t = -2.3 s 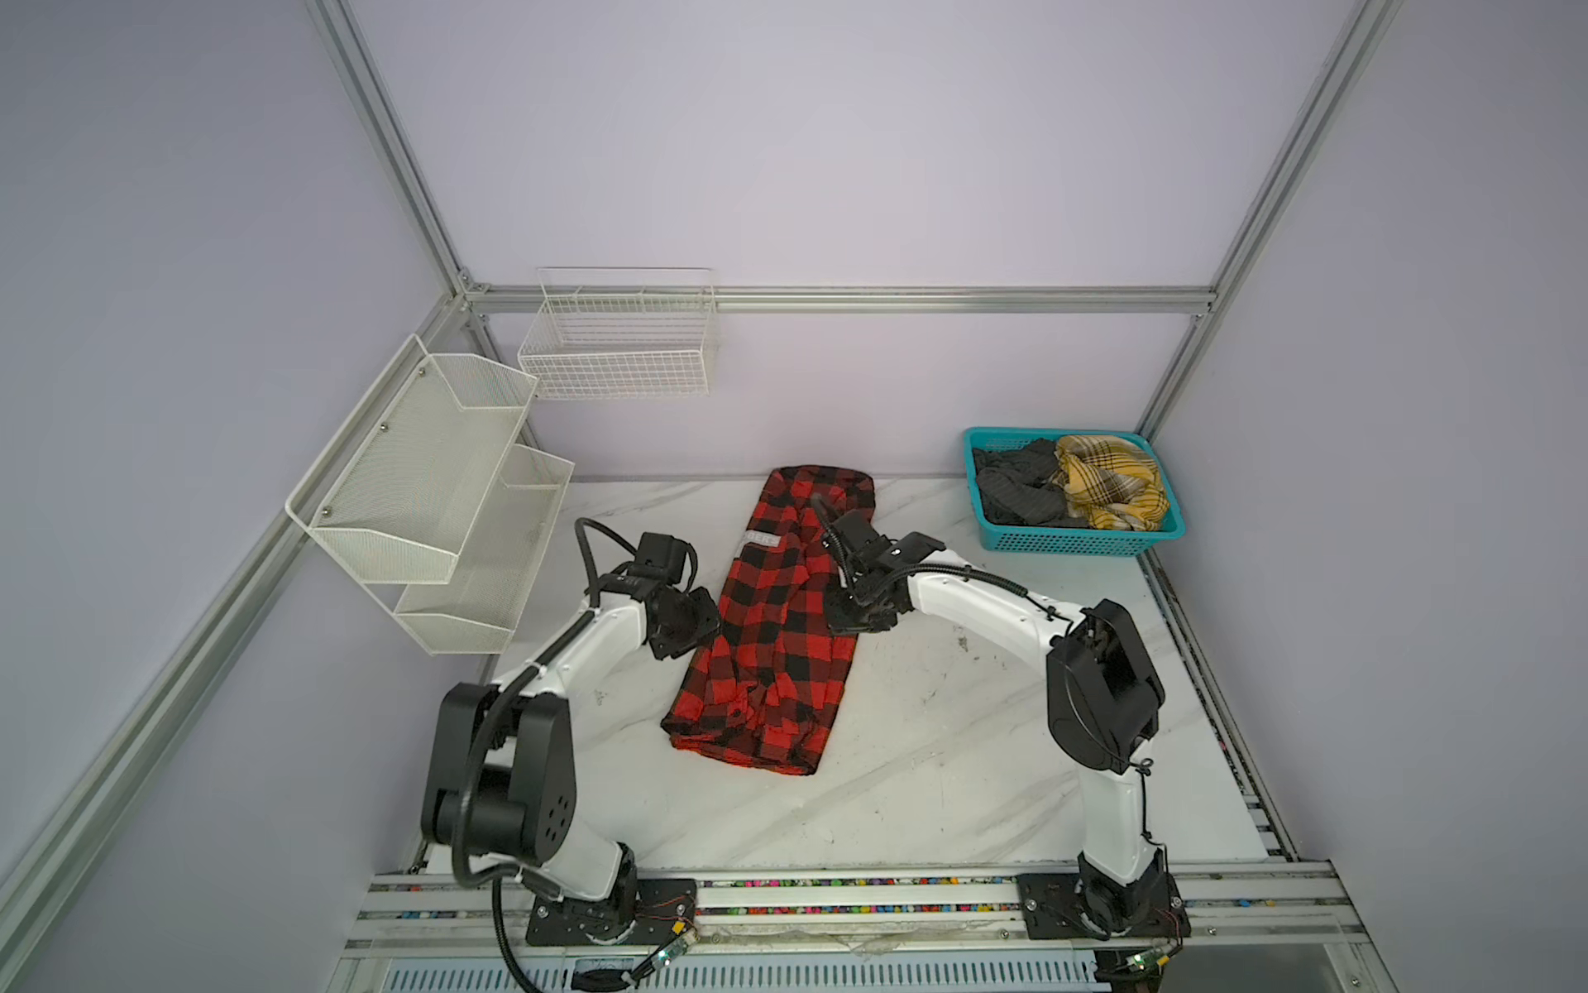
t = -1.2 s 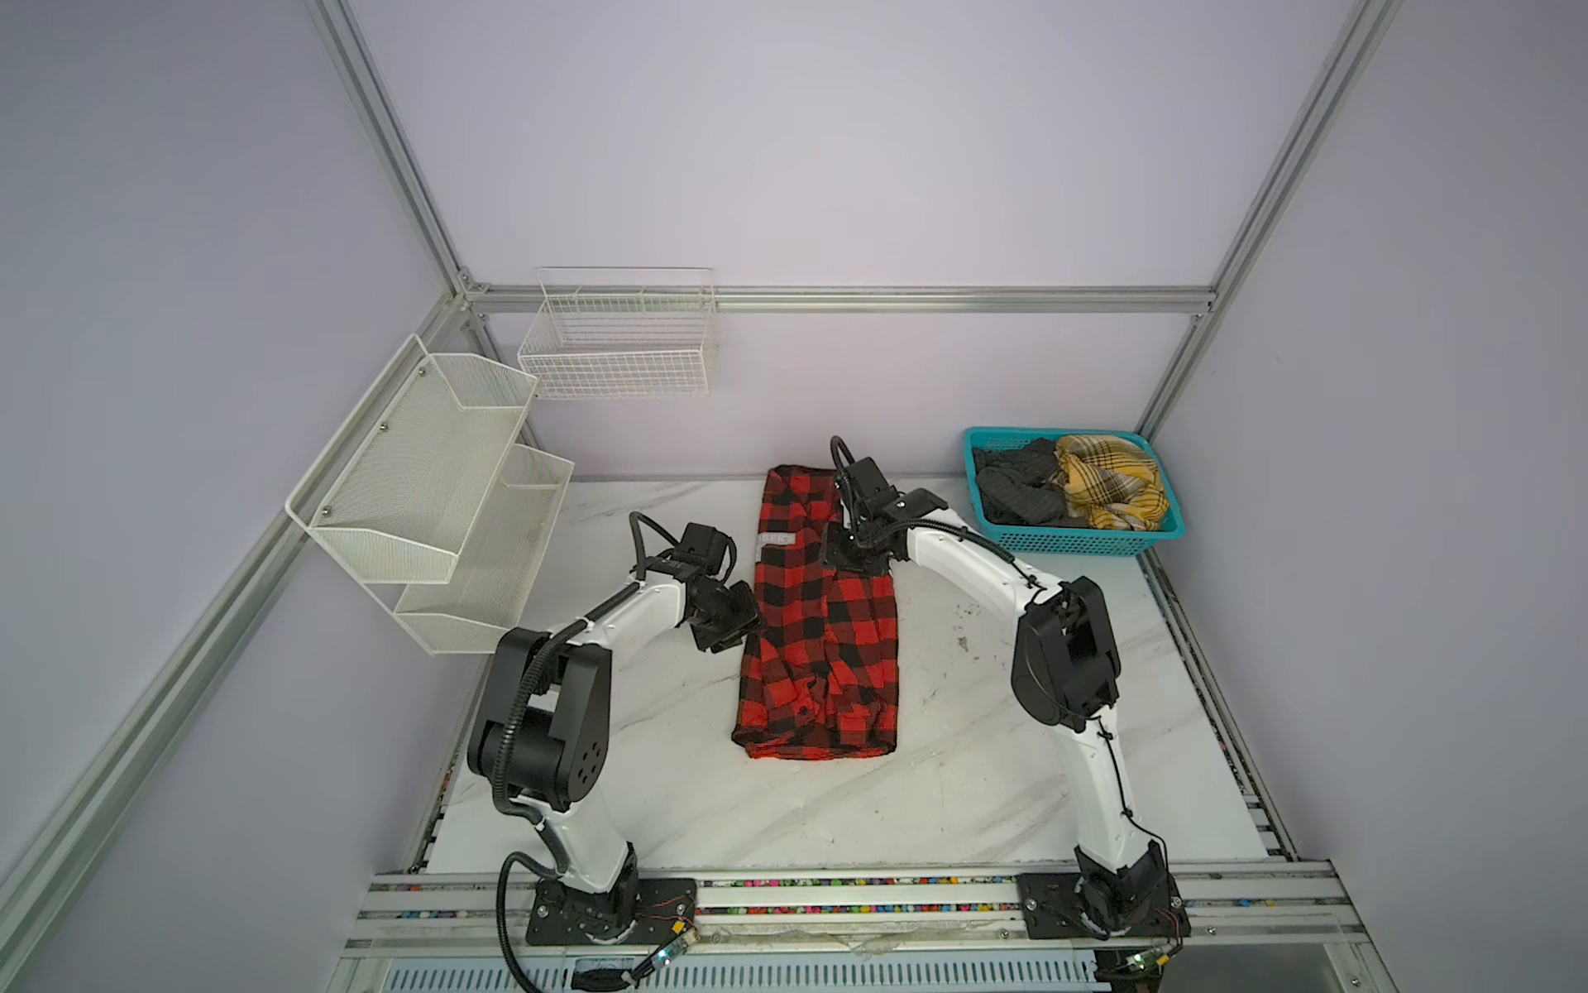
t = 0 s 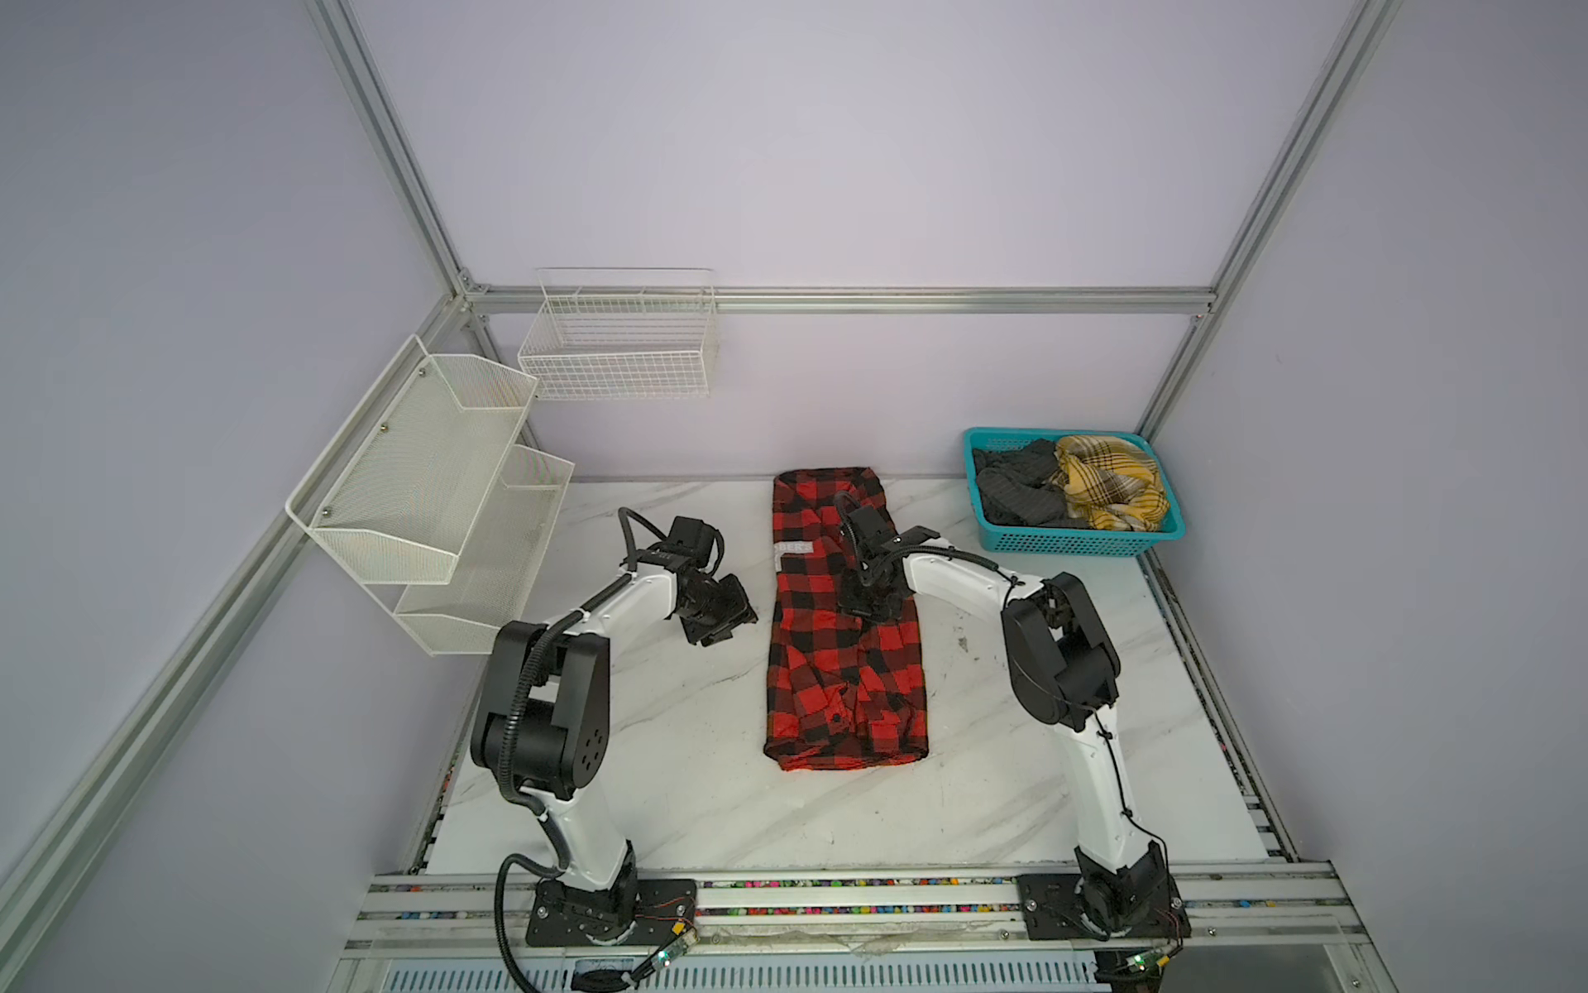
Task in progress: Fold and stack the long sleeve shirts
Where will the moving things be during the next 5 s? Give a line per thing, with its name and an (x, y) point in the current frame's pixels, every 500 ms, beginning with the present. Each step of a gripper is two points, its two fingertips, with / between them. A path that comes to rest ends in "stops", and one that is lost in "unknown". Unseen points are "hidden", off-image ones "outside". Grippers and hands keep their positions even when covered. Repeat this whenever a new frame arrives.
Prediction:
robot's left gripper: (734, 632)/(757, 617) (739, 633)/(763, 618) (768, 658)/(792, 643) (766, 668)/(795, 652) (748, 697)/(781, 674) (754, 716)/(787, 692) (752, 732)/(784, 707) (759, 733)/(786, 709) (771, 730)/(792, 711) (781, 730)/(795, 718) (785, 732)/(795, 724)
robot's right gripper: (845, 611)/(860, 615) (827, 552)/(836, 554) (842, 567)/(847, 567) (841, 566)/(862, 571) (889, 616)/(919, 622) (933, 671)/(966, 683) (932, 691)/(964, 705) (929, 709)/(960, 723) (927, 721)/(956, 736) (921, 725)/(946, 740) (913, 721)/(937, 737)

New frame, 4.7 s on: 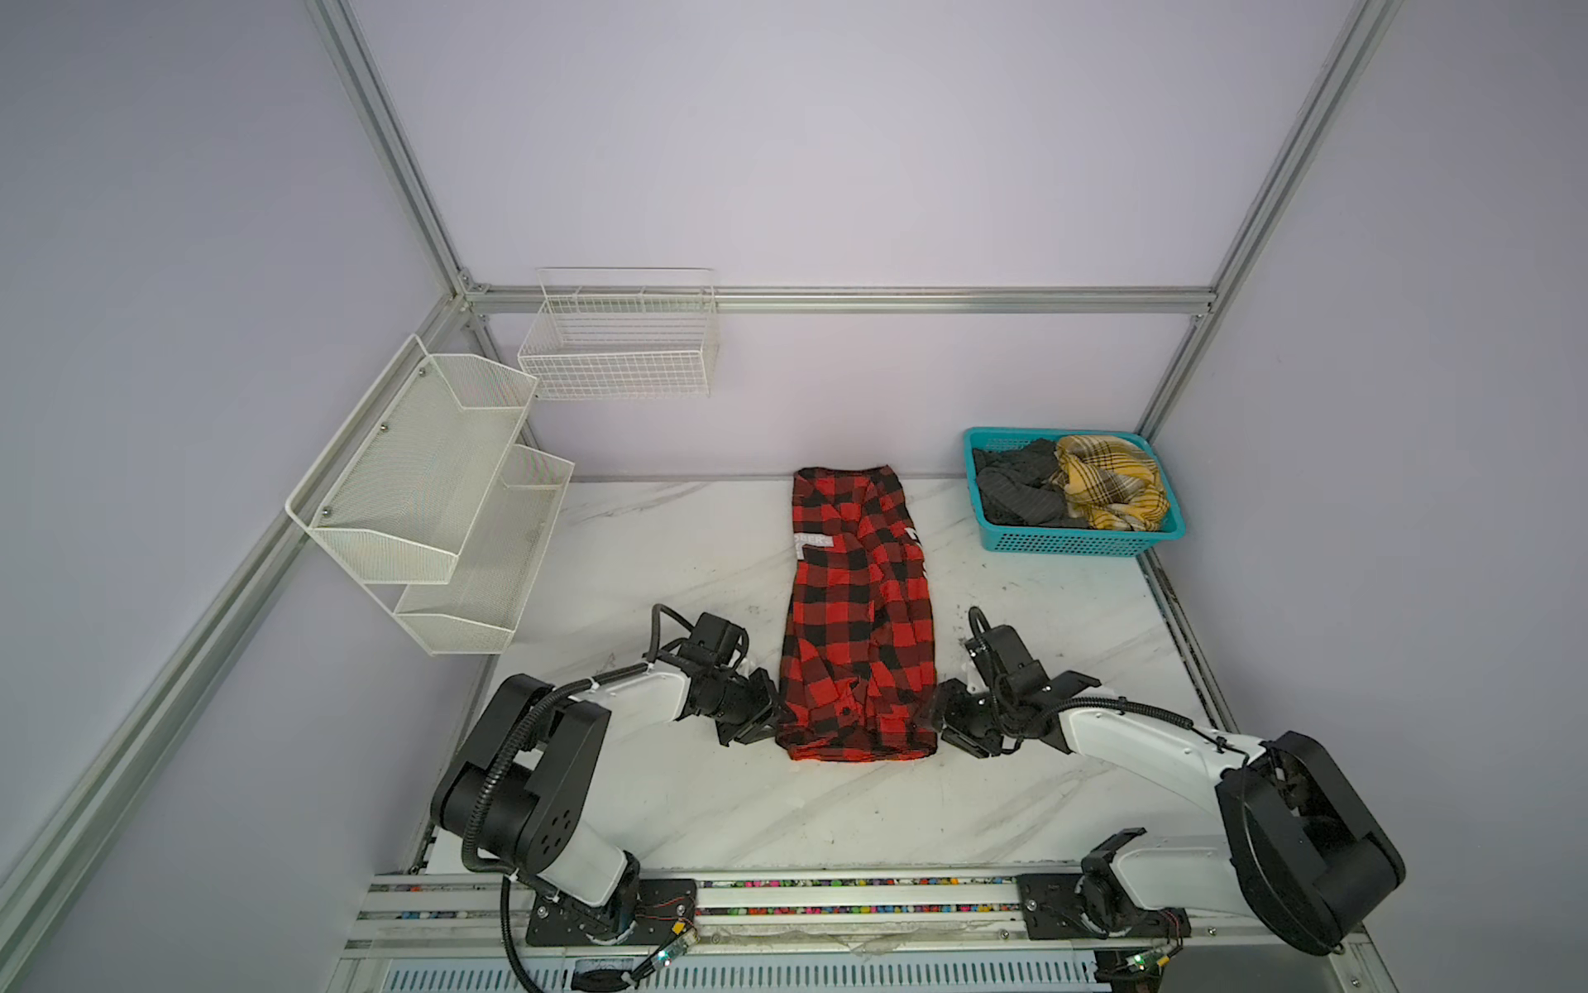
red and black plaid shirt: (856, 621) (856, 621) (856, 621) (856, 621) (854, 624) (854, 628) (854, 635) (853, 644) (852, 651) stops
robot's left gripper: (783, 732)/(796, 721) (787, 734)/(795, 727) (790, 736)/(796, 731) (793, 736)/(797, 732) (798, 738)/(798, 738) (791, 749)/(791, 749) (796, 741)/(797, 741) (793, 775)/(794, 774) (787, 783)/(787, 783) stops
robot's right gripper: (916, 721)/(940, 737) (916, 718)/(938, 735) (916, 718)/(940, 735) (910, 721)/(924, 731) (914, 721)/(917, 722) (902, 730)/(905, 731) (911, 732)/(914, 733) (916, 748)/(919, 749) (919, 764)/(922, 765) stops

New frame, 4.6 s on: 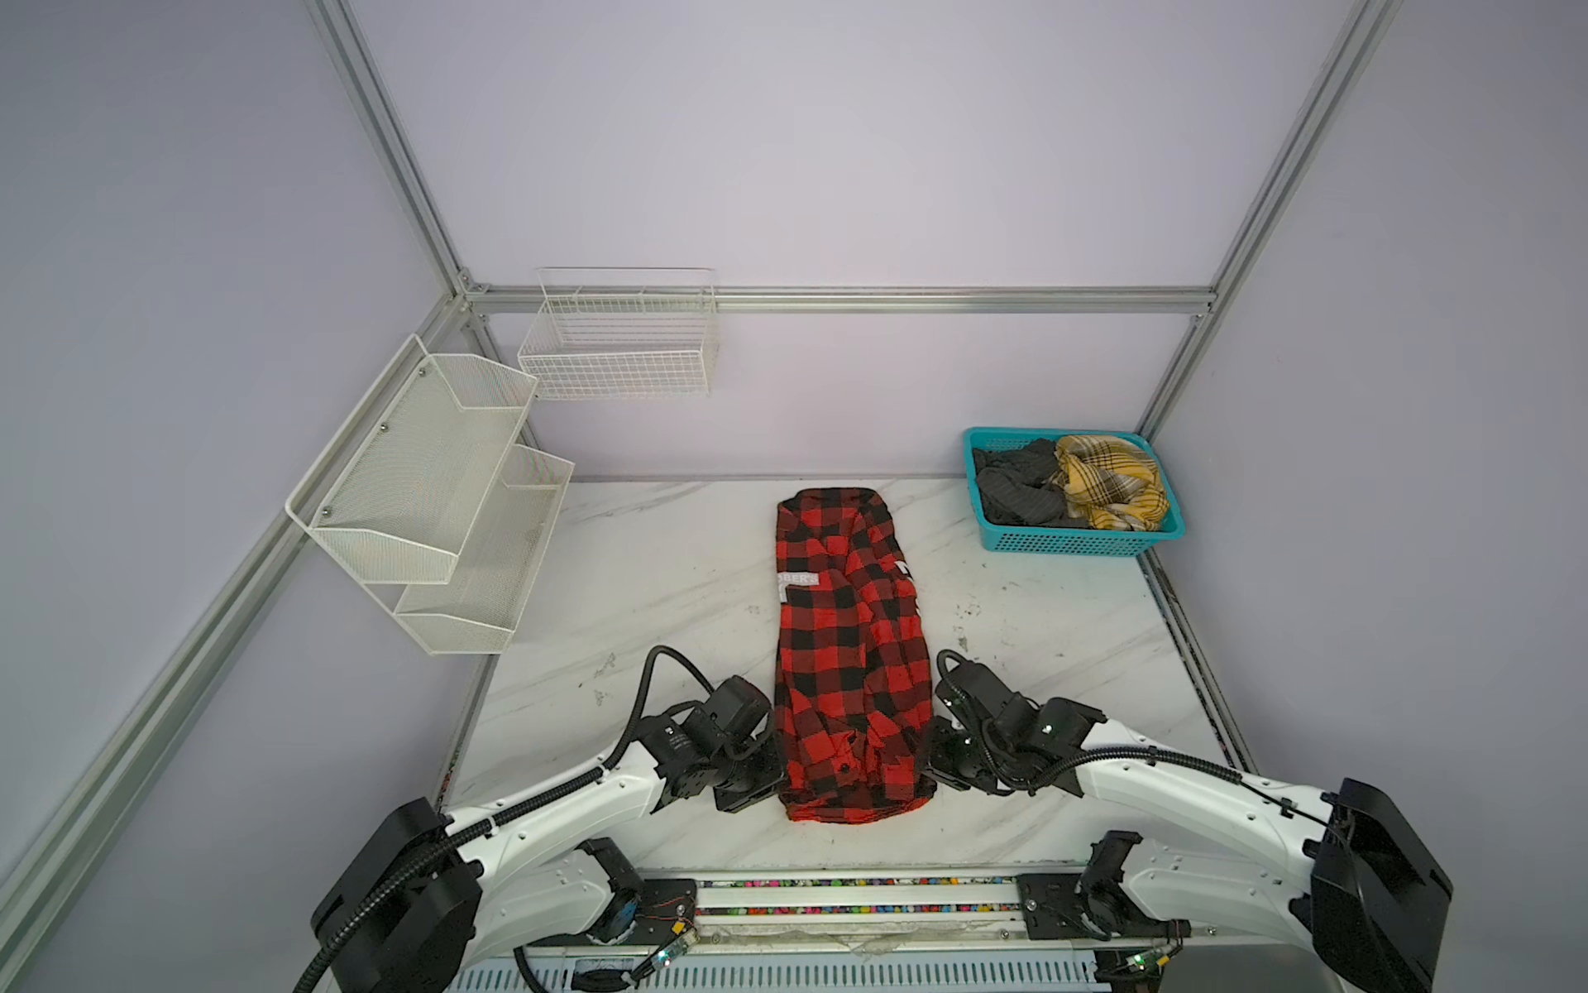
red and black plaid shirt: (851, 660) (852, 663) (853, 665) (852, 606) (857, 575) (860, 572) (859, 583) (842, 656) (839, 682) stops
robot's left gripper: (788, 783)/(789, 783) (789, 789)/(790, 789) (791, 786)/(791, 785) (798, 697)/(799, 696) (785, 577)/(811, 551) (826, 548)/(849, 535) (830, 615)/(845, 607) (798, 705)/(816, 700) (776, 669)/(796, 661) (765, 666)/(785, 657) (798, 649)/(813, 641)
robot's right gripper: (917, 768)/(919, 769) (918, 771)/(921, 772) (926, 771)/(929, 772) (914, 648)/(917, 649) (877, 529)/(909, 546) (913, 528)/(944, 537) (896, 574)/(908, 576) (869, 688)/(885, 690) (856, 676)/(874, 681) (863, 667)/(879, 671) (886, 652)/(903, 655)

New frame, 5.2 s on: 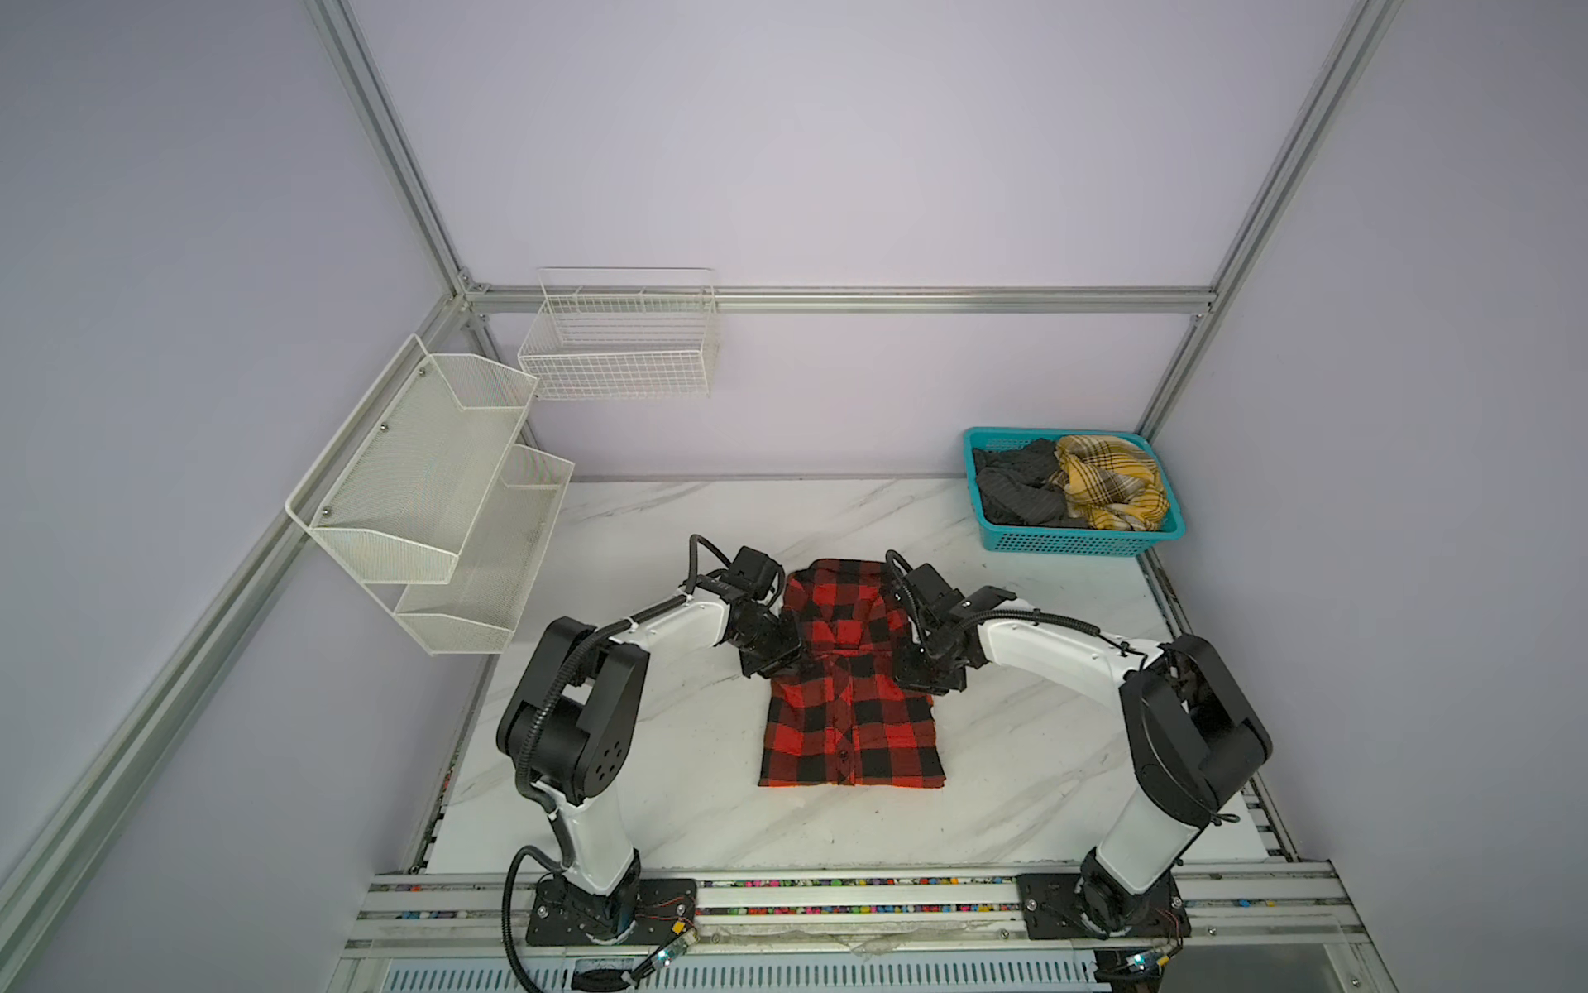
robot's left gripper: (800, 669)/(814, 661) (791, 639)/(810, 628) (788, 693)/(799, 685) (790, 710)/(802, 701) (739, 717)/(774, 697) (717, 806)/(754, 780) (739, 791)/(771, 760) (741, 792)/(772, 761) (755, 788)/(779, 761) (766, 781)/(781, 763) (768, 777)/(774, 770)
robot's right gripper: (899, 685)/(911, 687) (842, 659)/(868, 659) (826, 666)/(833, 666) (821, 665)/(836, 666) (875, 647)/(912, 650) (943, 755)/(983, 766) (921, 767)/(962, 787) (913, 771)/(947, 787) stops

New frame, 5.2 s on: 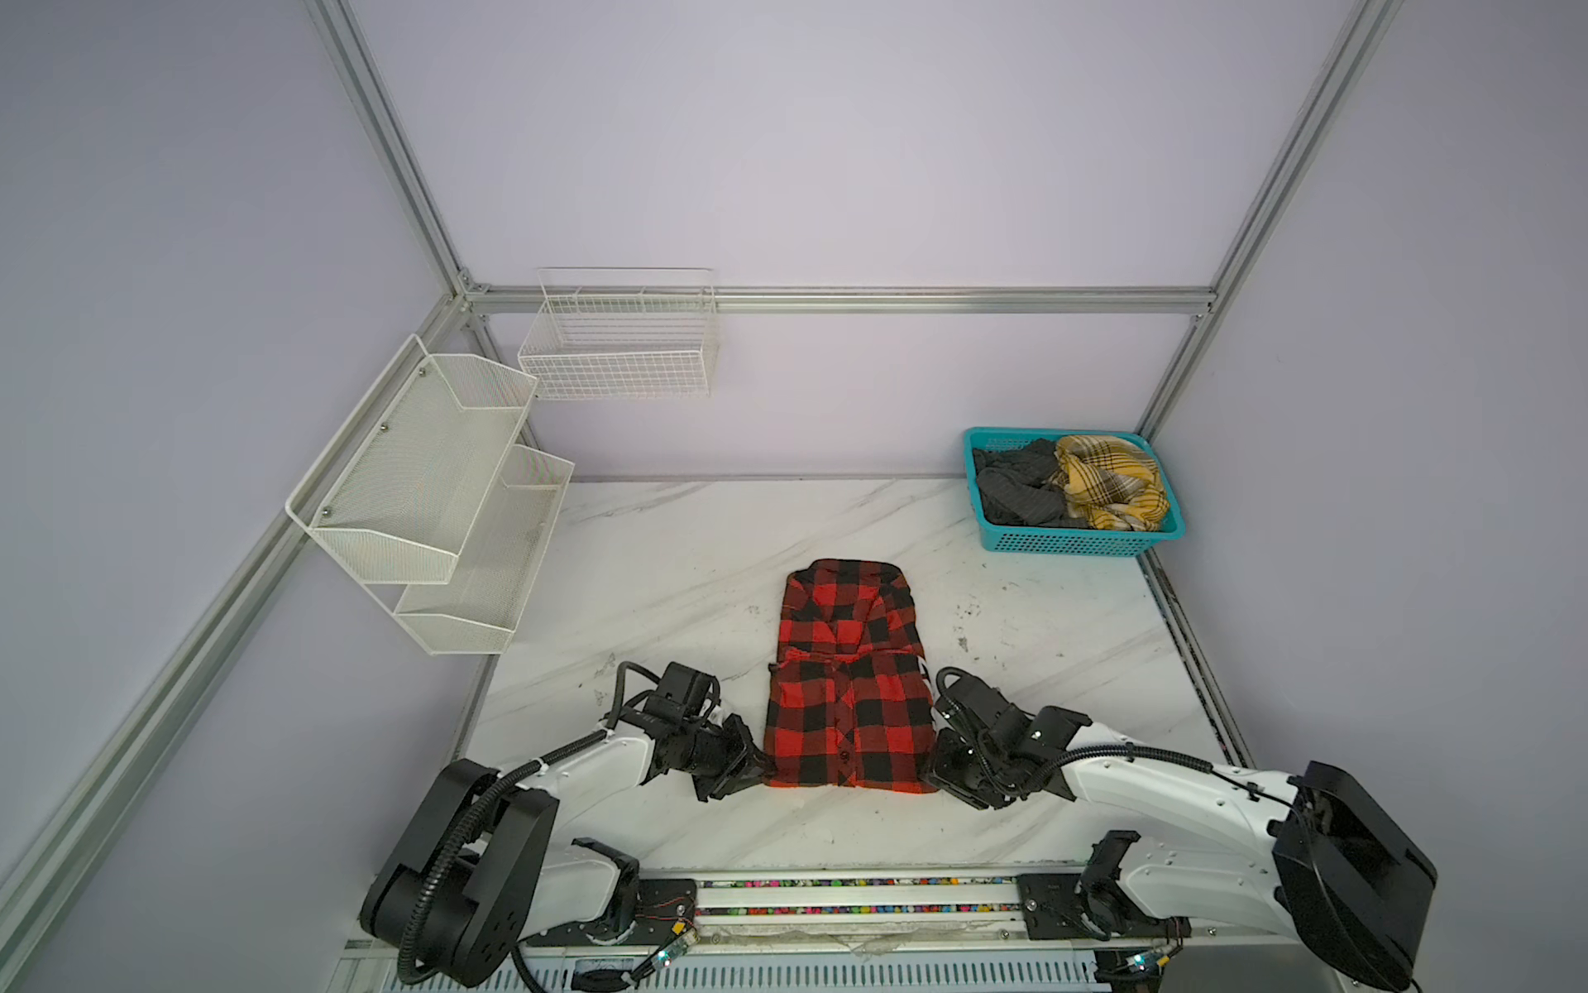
red and black plaid shirt: (849, 680) (849, 680) (849, 680) (846, 700) (845, 692) (852, 663) (855, 648) (863, 625) (862, 608) stops
robot's left gripper: (768, 778)/(775, 769) (767, 782)/(777, 770) (768, 775)/(769, 774) (759, 796)/(759, 795) (761, 750)/(762, 749) (775, 711)/(775, 711) (782, 668)/(783, 668) (791, 622)/(792, 622) (768, 584)/(798, 558) (788, 553)/(827, 529) (768, 565)/(801, 539)
robot's right gripper: (923, 776)/(946, 788) (931, 781)/(933, 782) (931, 767)/(931, 767) (935, 788)/(935, 788) (938, 766)/(939, 766) (941, 692)/(941, 692) (939, 661)/(939, 661) (939, 597)/(939, 597) (898, 534)/(933, 549) (893, 532)/(929, 543) (888, 534)/(911, 543)

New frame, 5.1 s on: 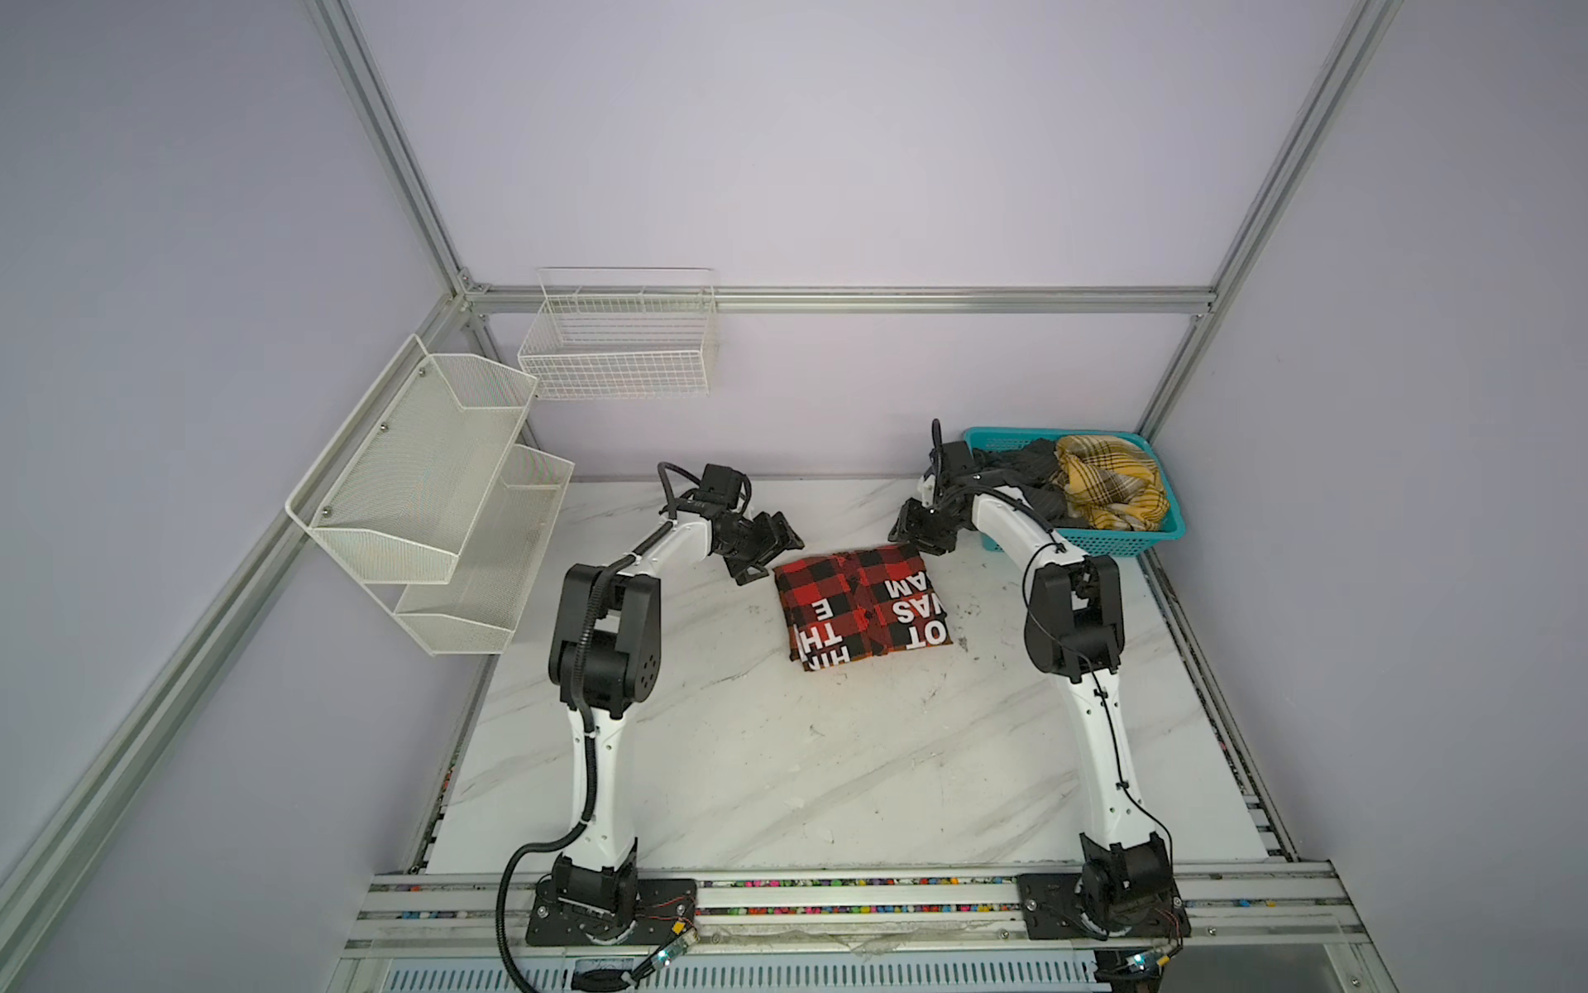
red and black plaid shirt: (861, 606) (863, 608) (881, 601) (893, 606) (893, 606) (891, 608) (876, 619) (853, 636) (829, 653) stops
robot's left gripper: (772, 570)/(804, 544) (787, 577)/(802, 564) (819, 565)/(819, 565) (831, 570)/(852, 551) (822, 534)/(850, 516) (848, 596)/(872, 581) (816, 633)/(843, 619) (789, 636)/(818, 620) (780, 603)/(807, 587) (781, 636)/(801, 622) (791, 610)/(816, 591)
robot's right gripper: (887, 538)/(907, 546) (898, 557)/(899, 557) (915, 532)/(915, 532) (951, 548)/(972, 559) (928, 547)/(949, 552) (942, 591)/(949, 593) (901, 609)/(907, 610) (882, 597)/(903, 600) (891, 595)/(898, 597) (897, 650)/(899, 651) (905, 634)/(907, 634)

